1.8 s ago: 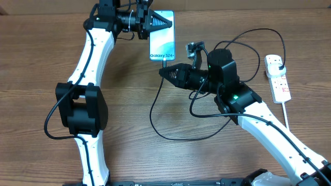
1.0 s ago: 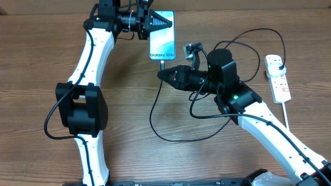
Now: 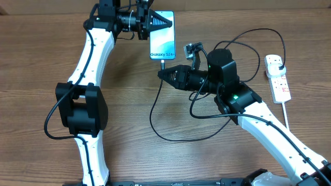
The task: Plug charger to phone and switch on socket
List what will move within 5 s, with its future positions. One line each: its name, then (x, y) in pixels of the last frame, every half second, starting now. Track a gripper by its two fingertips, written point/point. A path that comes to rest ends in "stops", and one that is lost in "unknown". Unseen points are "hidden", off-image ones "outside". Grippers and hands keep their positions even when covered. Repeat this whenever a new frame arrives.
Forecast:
Galaxy smartphone: (162, 35) (162, 35) (163, 35) (164, 36) (164, 36) (165, 36) (167, 38) (166, 39) (162, 45) (158, 51) (150, 65)
black charger cable: (217, 85) (218, 85) (218, 85) (218, 85) (218, 85) (218, 85) (218, 85) (218, 85) (217, 87) (216, 89) (213, 94)
robot's left gripper: (171, 24)/(171, 24) (171, 24)/(171, 24) (171, 24)/(171, 24) (173, 25)/(173, 25) (173, 25)/(173, 25) (176, 26)/(176, 26) (177, 27)/(177, 27) (177, 27)/(177, 27) (178, 28)/(178, 27) (169, 32)/(169, 32) (152, 57)/(153, 57)
robot's right gripper: (160, 73)/(160, 73) (160, 73)/(160, 73) (160, 73)/(160, 73) (160, 73)/(160, 73) (162, 72)/(162, 72) (162, 72)/(162, 72) (162, 72)/(162, 72) (163, 72)/(163, 72) (165, 69)/(168, 70) (164, 72)/(173, 75) (170, 78)/(180, 81)

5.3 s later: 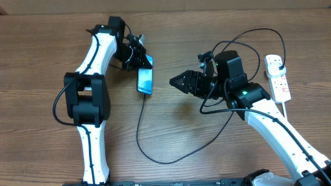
Galaxy smartphone: (145, 74) (141, 81) (140, 82) (142, 82) (142, 83) (138, 84) stops
robot's left gripper: (151, 67)/(151, 67) (146, 73)/(146, 73) (143, 75)/(145, 74) (140, 76)/(147, 74) (135, 78)/(144, 76) (129, 78)/(139, 77) (119, 64)/(128, 63) (106, 24)/(120, 23) (89, 21)/(110, 19) (80, 22)/(116, 19) (80, 22)/(116, 19)
robot's right gripper: (171, 82)/(183, 85) (171, 82)/(183, 85) (171, 82)/(183, 85) (171, 82)/(184, 85) (171, 82)/(184, 85) (172, 84)/(184, 86) (175, 89)/(186, 91) (186, 95)/(198, 97) (219, 85)/(219, 85) (275, 74)/(275, 74) (303, 68)/(303, 68)

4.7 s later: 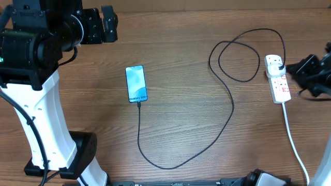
robot's right gripper: (288, 68)/(288, 68) (307, 66)/(307, 66) (294, 74)/(294, 74) (291, 78)/(291, 78) (294, 80)/(294, 80) (286, 76)/(286, 76) (286, 77)/(286, 77) (284, 76)/(284, 76) (284, 76)/(284, 76) stops

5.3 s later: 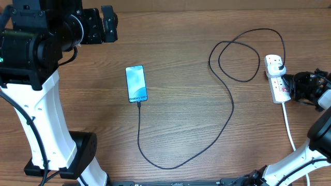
robot's right gripper: (282, 76)/(282, 76) (306, 76)/(306, 76) (285, 63)/(285, 63) (251, 62)/(251, 62) (241, 67)/(241, 67) (254, 74)/(254, 74) (250, 90)/(274, 97) (248, 94)/(275, 102) (248, 78)/(276, 82) (237, 94)/(266, 91) (236, 101)/(264, 98)

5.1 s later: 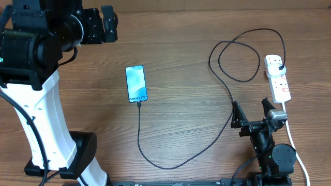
robot's left gripper: (80, 22)/(116, 19) (80, 22)/(116, 19) (80, 22)/(116, 19) (80, 22)/(116, 19) (83, 43)/(118, 40) (80, 112)/(114, 110) (81, 100)/(115, 101) (87, 85)/(119, 91) (91, 95)/(122, 101) (86, 96)/(118, 101) (87, 102)/(117, 105)

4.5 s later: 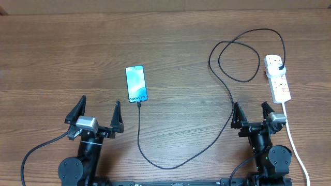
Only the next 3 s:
robot's left gripper: (86, 96)/(118, 101) (87, 102)/(117, 105) (89, 104)/(118, 106) (92, 107)/(120, 111) stops

